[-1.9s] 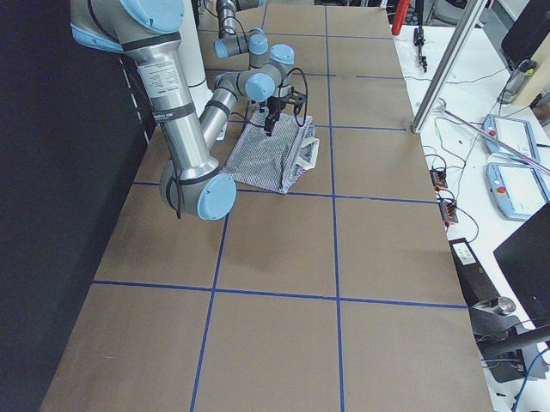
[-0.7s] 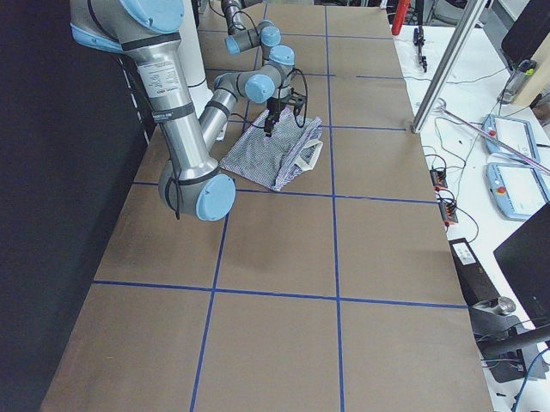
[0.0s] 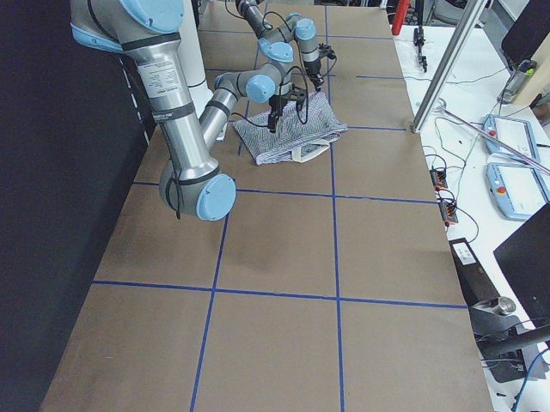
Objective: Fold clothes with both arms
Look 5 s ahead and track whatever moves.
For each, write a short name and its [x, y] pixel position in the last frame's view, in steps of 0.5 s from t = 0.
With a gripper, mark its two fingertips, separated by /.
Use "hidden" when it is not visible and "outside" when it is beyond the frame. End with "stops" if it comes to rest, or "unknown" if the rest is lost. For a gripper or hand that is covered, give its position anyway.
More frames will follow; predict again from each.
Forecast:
striped shirt: [290, 130] [306, 127] [318, 125] stops
robot's left gripper: [317, 92]/[317, 92] [348, 98]/[349, 98] [364, 102]/[364, 102] [367, 95]/[370, 101] [360, 81]/[364, 90] [334, 59]/[336, 68] [317, 52]/[318, 61] stops
robot's right gripper: [279, 117]/[273, 132] [285, 115]/[280, 131] [290, 114]/[286, 131] [293, 113]/[289, 130] [299, 114]/[296, 130] [299, 118]/[297, 132] [287, 124]/[286, 136] [281, 128]/[279, 140] [279, 132]/[278, 143] [283, 138]/[284, 148] [288, 145]/[290, 156]

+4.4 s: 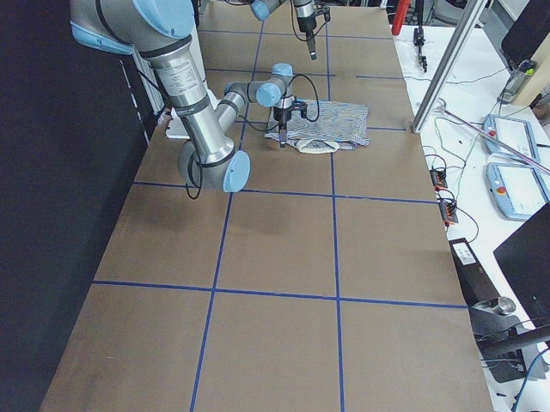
robot's right gripper: [282, 137]/[282, 147] [287, 146]/[290, 157] [300, 129]/[303, 140] [307, 129]/[311, 140] [309, 134]/[313, 144] [312, 138]/[317, 149] [316, 147]/[322, 158] [319, 130]/[324, 141] [314, 128]/[319, 139] [312, 137]/[317, 146] [323, 148]/[330, 158]

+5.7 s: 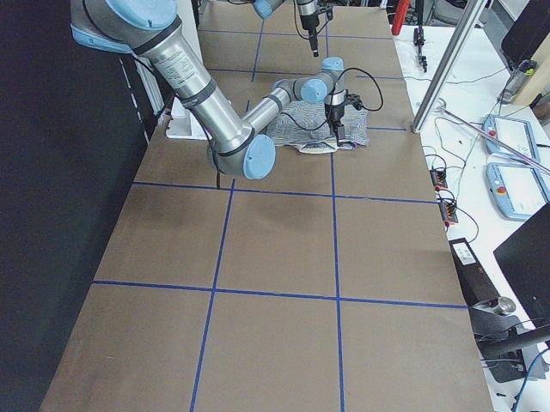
robot's left gripper: [316, 48]/[316, 58] [316, 43]/[316, 53] [316, 43]/[316, 53] [316, 43]/[316, 54] [316, 43]/[316, 53] [314, 45]/[315, 55] [314, 45]/[315, 55] [314, 45]/[315, 55] [309, 49]/[311, 58] [279, 76]/[284, 86] [280, 92]/[286, 101]
robot's right gripper: [332, 137]/[339, 147] [336, 132]/[342, 141] [334, 138]/[341, 147] [341, 150]/[349, 159] [350, 156]/[360, 168] [346, 139]/[352, 153] [355, 145]/[362, 157] [355, 156]/[362, 167] [354, 144]/[360, 157] [332, 127]/[333, 142] [319, 124]/[319, 139]

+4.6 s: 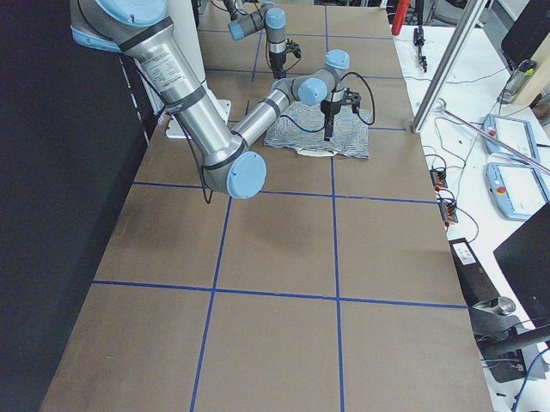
robot's left gripper: [277, 80]/[282, 90] [280, 93]/[287, 102] [277, 95]/[284, 105] [277, 96]/[283, 105] [278, 99]/[282, 105] [279, 102]/[279, 102] [278, 99]/[279, 99] stops
robot's right gripper: [328, 125]/[328, 141] [319, 124]/[318, 139] [319, 123]/[318, 139] [319, 122]/[318, 138] [319, 122]/[318, 138] [317, 124]/[316, 139] [300, 117]/[296, 132] [281, 117]/[269, 129] [278, 126]/[263, 135] stops

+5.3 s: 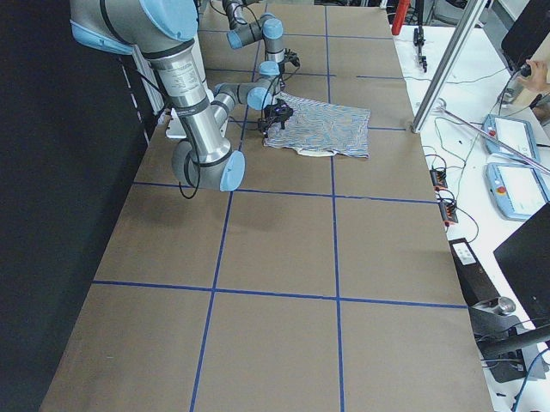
striped shirt: [319, 127] [319, 127] [319, 127] [316, 126] [313, 125] [308, 124] [299, 123] [302, 123] [305, 124] [311, 124] [318, 124]
robot's left gripper: [279, 97]/[279, 98] [279, 97]/[279, 97] [279, 97]/[279, 97] [279, 97]/[279, 97] [277, 94]/[277, 95] [256, 90]/[256, 90] [255, 90]/[255, 90] [264, 90]/[264, 90] [271, 94]/[271, 94] [286, 93]/[286, 93] [321, 89]/[322, 90]
robot's right gripper: [282, 129]/[267, 137] [284, 128]/[269, 136] [283, 130]/[273, 135] [279, 132]/[278, 133] [276, 128]/[275, 129] [267, 122]/[266, 122] [260, 121]/[259, 121] [268, 124]/[267, 125] [277, 125]/[276, 125] [292, 125]/[291, 126] [330, 123]/[329, 125]

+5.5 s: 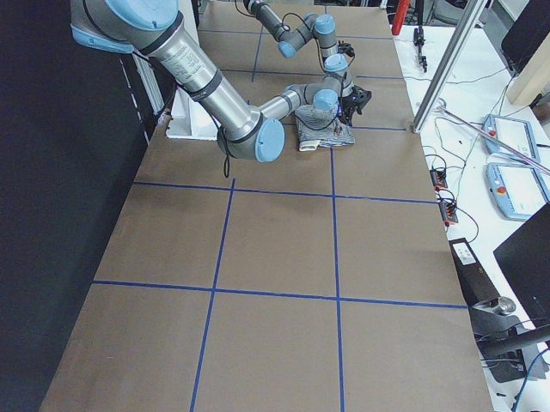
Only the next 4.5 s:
robot's left gripper: [334, 86]/[339, 92] [338, 72]/[345, 79] [347, 36]/[350, 44] [349, 2]/[347, 12] outside outside outside outside stops
robot's right gripper: [359, 115]/[350, 125] [359, 110]/[350, 125] [367, 126]/[364, 142] [358, 191]/[361, 214] [326, 238]/[331, 267] [306, 253]/[311, 283] [302, 257]/[305, 288] [300, 266]/[303, 297] [299, 269]/[301, 300] [304, 267]/[303, 298]

